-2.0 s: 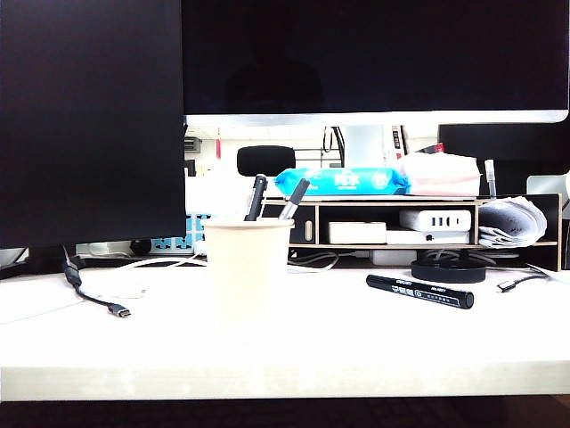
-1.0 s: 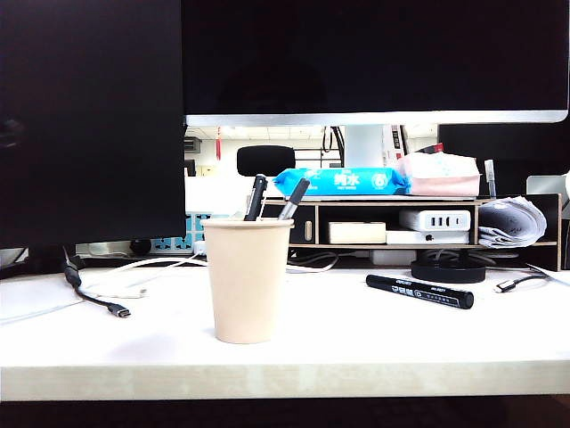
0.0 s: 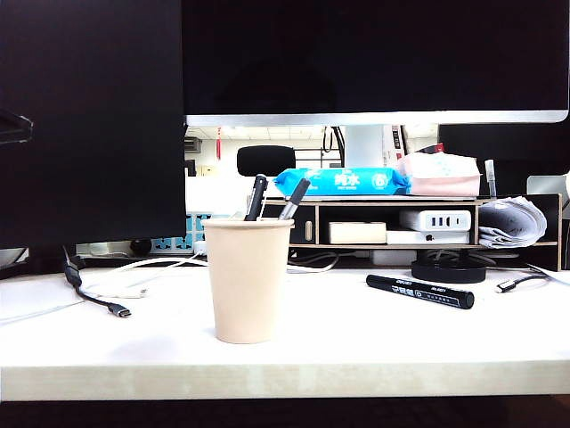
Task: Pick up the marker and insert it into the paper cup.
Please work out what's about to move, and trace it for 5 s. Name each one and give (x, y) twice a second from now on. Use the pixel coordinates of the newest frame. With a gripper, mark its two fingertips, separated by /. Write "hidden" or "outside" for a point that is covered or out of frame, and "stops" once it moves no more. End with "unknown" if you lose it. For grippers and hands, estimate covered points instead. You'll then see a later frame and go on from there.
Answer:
robot's right gripper: outside outside (539, 71)/(539, 71) (406, 176)/(406, 176) (398, 235)/(398, 235) (382, 231)/(382, 231) (370, 240)/(379, 240) (369, 263)/(379, 263) (368, 274)/(379, 273) stops

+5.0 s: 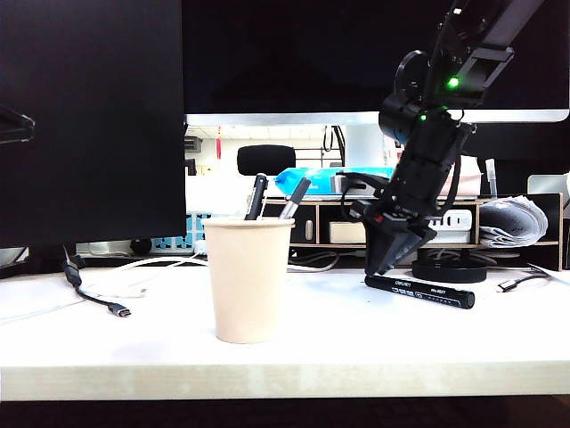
black marker with white lettering: (419, 292) (420, 292) (421, 292) (421, 291) (422, 290) (423, 290) (426, 287) (409, 235) (373, 154) (303, 81) (241, 41)
robot's right gripper: (369, 276)/(380, 275) (374, 288)/(384, 287) (371, 284)/(381, 283) (370, 288)/(380, 286) (371, 287)/(378, 286) (372, 287)/(378, 286) (376, 287)/(383, 286) (359, 233)/(366, 234) (323, 139)/(329, 143) (253, 48)/(257, 57) (183, 1)/(187, 12)

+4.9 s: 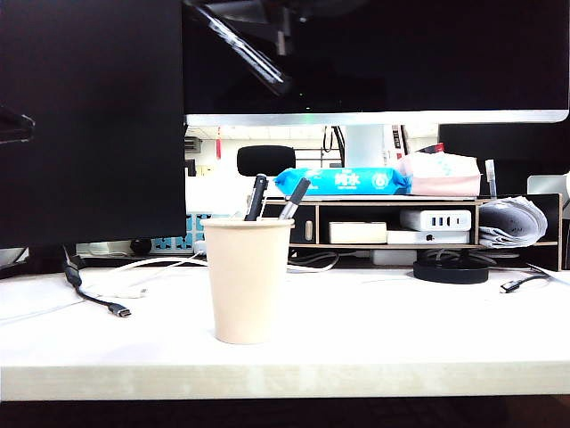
black marker with white lettering: (238, 46) (264, 2) hidden hidden hidden hidden (243, 70) (237, 98) (242, 135) (243, 155) (241, 161)
robot's right gripper: (188, 4)/(191, 15) outside outside outside outside outside outside (219, 34)/(225, 40) (226, 67)/(233, 71) (234, 80)/(241, 84) (232, 92)/(239, 95)

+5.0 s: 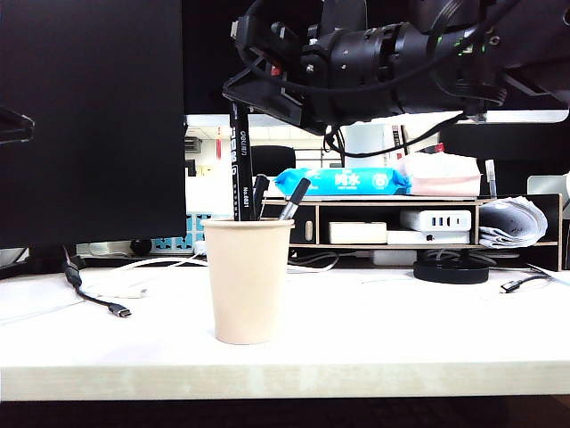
black marker with white lettering: (241, 161) (246, 168) (247, 169) (248, 171) (240, 230) (238, 244) stops
robot's left gripper: (33, 130)/(33, 130) (33, 130)/(33, 130) (33, 130)/(33, 130) (33, 130)/(33, 130) (33, 130)/(33, 130) (33, 130)/(33, 130) (33, 130)/(33, 130) (32, 131)/(32, 131) (8, 139)/(8, 139) outside outside
robot's right gripper: (232, 92)/(239, 95) (236, 99)/(243, 103) (235, 99)/(243, 103) (233, 98)/(245, 104) (231, 97)/(247, 105) (235, 98)/(243, 102) (249, 44)/(249, 45) (356, 3)/(356, 3) outside outside outside

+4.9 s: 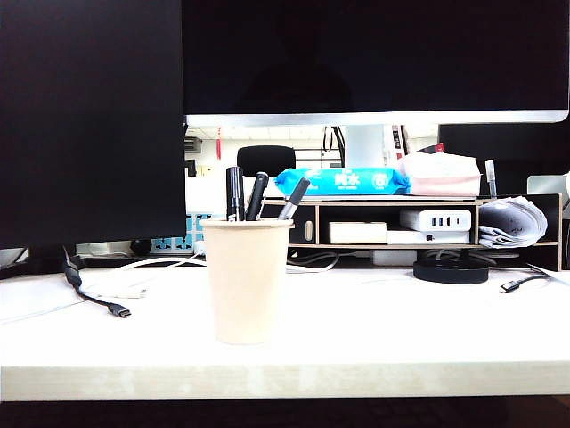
robot's right gripper: outside (504, 38)/(504, 38) (510, 42)/(510, 42) (510, 43)/(510, 43) outside outside outside outside outside outside outside

